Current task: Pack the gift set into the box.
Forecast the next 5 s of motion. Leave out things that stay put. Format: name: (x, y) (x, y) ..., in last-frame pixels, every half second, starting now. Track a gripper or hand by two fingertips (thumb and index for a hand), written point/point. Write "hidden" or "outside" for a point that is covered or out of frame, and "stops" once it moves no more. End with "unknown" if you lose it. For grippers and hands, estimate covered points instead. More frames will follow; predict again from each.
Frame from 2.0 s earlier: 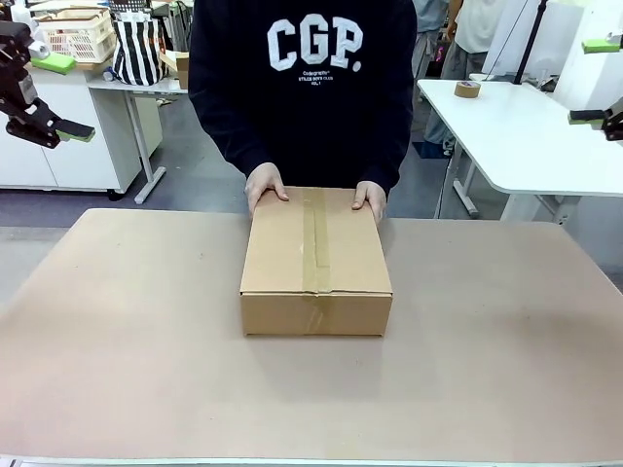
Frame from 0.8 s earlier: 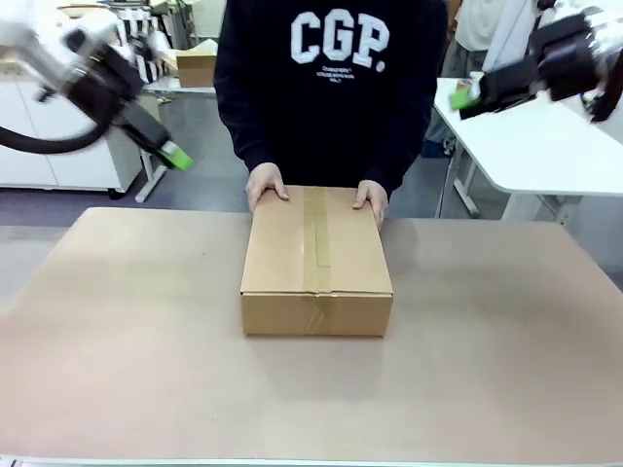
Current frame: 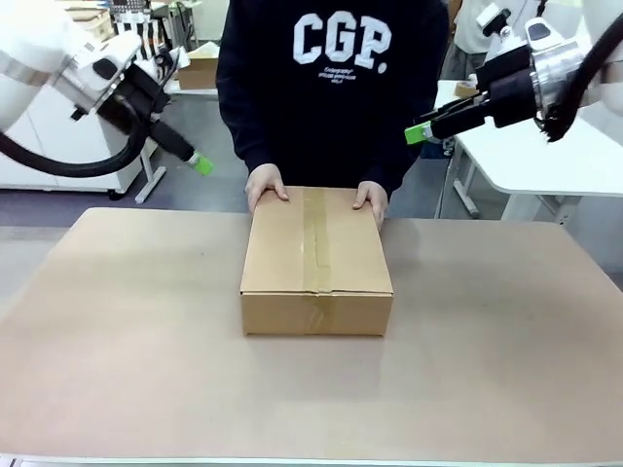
hand on the left: (288, 199)/(252, 214) (286, 199)/(252, 215) (286, 198)/(252, 214) (286, 200)/(253, 214) (286, 199)/(251, 214) (286, 199)/(250, 213) (286, 199)/(250, 213) (286, 199)/(250, 213) (286, 199)/(250, 213) (346, 176)/(343, 186) outside
hand on the right: (354, 207)/(378, 228) (353, 207)/(377, 227) (354, 206)/(377, 226) (353, 208)/(377, 226) (353, 207)/(377, 226) (353, 207)/(377, 226) (353, 207)/(377, 226) (353, 207)/(377, 226) (353, 207)/(377, 226) (383, 182)/(388, 193) outside
robot's left gripper: (211, 172)/(202, 162) (249, 207)/(260, 188) (258, 236)/(270, 211) (283, 234)/(289, 199) (281, 249)/(287, 219) stops
robot's right gripper: (410, 129)/(403, 139) (364, 177)/(381, 211) (361, 187)/(377, 222) (353, 215)/(362, 244) (347, 221)/(351, 248) (340, 220)/(343, 246) stops

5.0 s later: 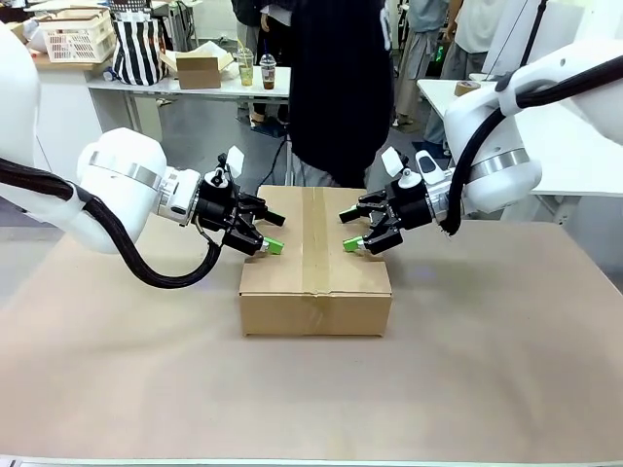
brown packing tape roll: (467, 90) (467, 90) (472, 86) (441, 63) (375, 71) (373, 85) (362, 91) (341, 101) (328, 123) (319, 140) (313, 153)
hand on the left: outside outside (359, 186)/(370, 194) (409, 102)/(412, 118) (364, 45)/(374, 57) (362, 56)/(371, 63) (351, 54)/(362, 63) (333, 65)/(345, 81) (324, 100)/(333, 112) (320, 150)/(330, 160) (319, 212)/(333, 220)
hand on the right: outside (458, 84)/(469, 78) (466, 86)/(477, 78) (427, 58)/(439, 66) (373, 60)/(380, 77) (379, 75)/(383, 86) (371, 79)/(372, 87) (348, 85)/(351, 94) (331, 96)/(338, 112) (320, 113)/(329, 131) (312, 133)/(323, 151)

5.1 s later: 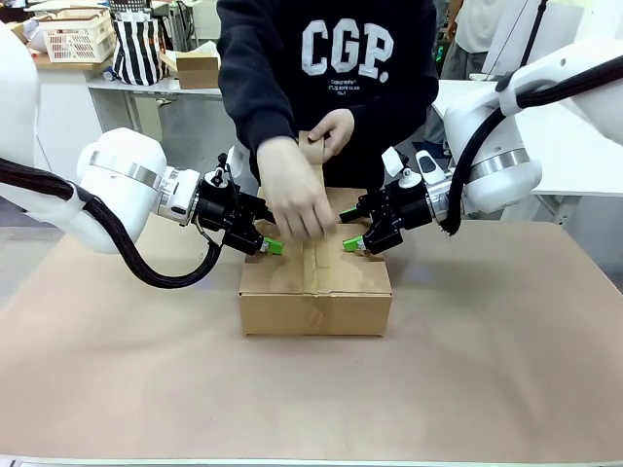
brown packing tape roll: (311, 156) (318, 172) (318, 180) (317, 181) (317, 179) (317, 177) (316, 170) (315, 163) (314, 158) (314, 165) (314, 172)
hand on the left: (318, 224)/(334, 232) (323, 291)/(337, 304) (320, 315)/(332, 326) (321, 295)/(330, 308) (324, 239)/(333, 259) (327, 182)/(336, 209) (324, 174)/(333, 201) (318, 178)/(328, 203) (314, 183)/(324, 206) (314, 187)/(325, 210) (314, 191)/(325, 213)
hand on the right: (311, 137)/(322, 155) (316, 159)/(329, 175) (315, 171)/(329, 183) (314, 170)/(328, 182) (315, 163)/(328, 178) (316, 156)/(328, 174) (314, 150)/(326, 168) (310, 145)/(324, 161) (308, 143)/(322, 157) (308, 152)/(323, 166) (308, 162)/(323, 174)

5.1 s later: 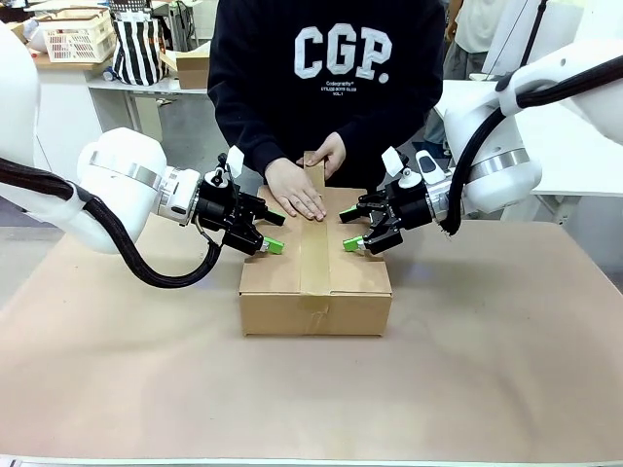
brown packing tape roll: (314, 173) (314, 183) (314, 193) (320, 194) (326, 197) (363, 185) hidden hidden hidden hidden hidden
hand on the left: (314, 192)/(325, 214) (314, 189)/(325, 208) (314, 187)/(324, 202) (315, 186)/(325, 203) (315, 186)/(325, 203) (332, 217)/(329, 241) outside outside outside outside outside
hand on the right: (309, 163)/(323, 176) (311, 172)/(324, 183) (312, 181)/(325, 191) (315, 180)/(329, 191) (317, 178)/(334, 192) (348, 168)/(350, 179) outside outside outside outside outside

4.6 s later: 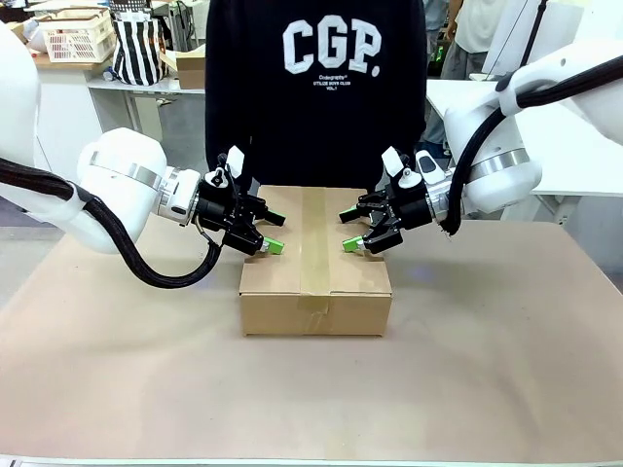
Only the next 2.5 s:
robot's left gripper: (283, 250)/(286, 223) (283, 246)/(287, 219) (231, 183)/(242, 179) (80, 120)/(110, 144) (63, 125)/(94, 149) (65, 124)/(96, 148)
robot's right gripper: (339, 221)/(342, 247) (339, 217)/(343, 241) (398, 156)/(403, 152) (516, 196)/(537, 185) (531, 209)/(553, 198) (528, 208)/(550, 197)

